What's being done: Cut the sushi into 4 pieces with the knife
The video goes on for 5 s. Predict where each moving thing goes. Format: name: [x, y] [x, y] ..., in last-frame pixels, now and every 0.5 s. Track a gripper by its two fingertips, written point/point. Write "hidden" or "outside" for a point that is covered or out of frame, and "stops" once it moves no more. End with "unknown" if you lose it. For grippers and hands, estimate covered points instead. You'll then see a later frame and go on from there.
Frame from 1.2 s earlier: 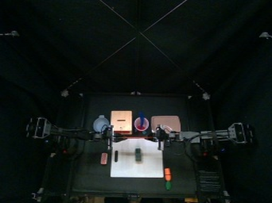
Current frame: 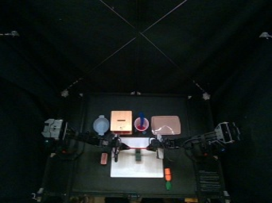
red knife: [139, 148] [139, 149] [139, 150] [139, 150] [139, 151] [139, 147] [139, 146] [139, 152] stops
sushi piece with green filling: [138, 151] [138, 151] [138, 151] [138, 150] [139, 148] [139, 144] stops
left gripper: [130, 149]/[130, 147] [131, 150]/[131, 148] [131, 150]/[131, 149] [132, 151]/[132, 150] [132, 151]/[132, 150] [132, 148]/[132, 146] [132, 147]/[132, 146] [132, 154]/[132, 152] [132, 155]/[132, 153] [132, 156]/[133, 154] [132, 154]/[132, 152]
right gripper: [145, 149]/[145, 147] [146, 150]/[146, 148] [147, 150]/[147, 148] [147, 151]/[147, 149] [147, 151]/[147, 150] [147, 148]/[147, 146] [147, 147]/[147, 146] [147, 153]/[147, 151] stops

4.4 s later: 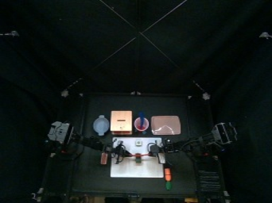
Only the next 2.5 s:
sushi piece with red filling: [138, 156] [138, 153] [138, 149] stops

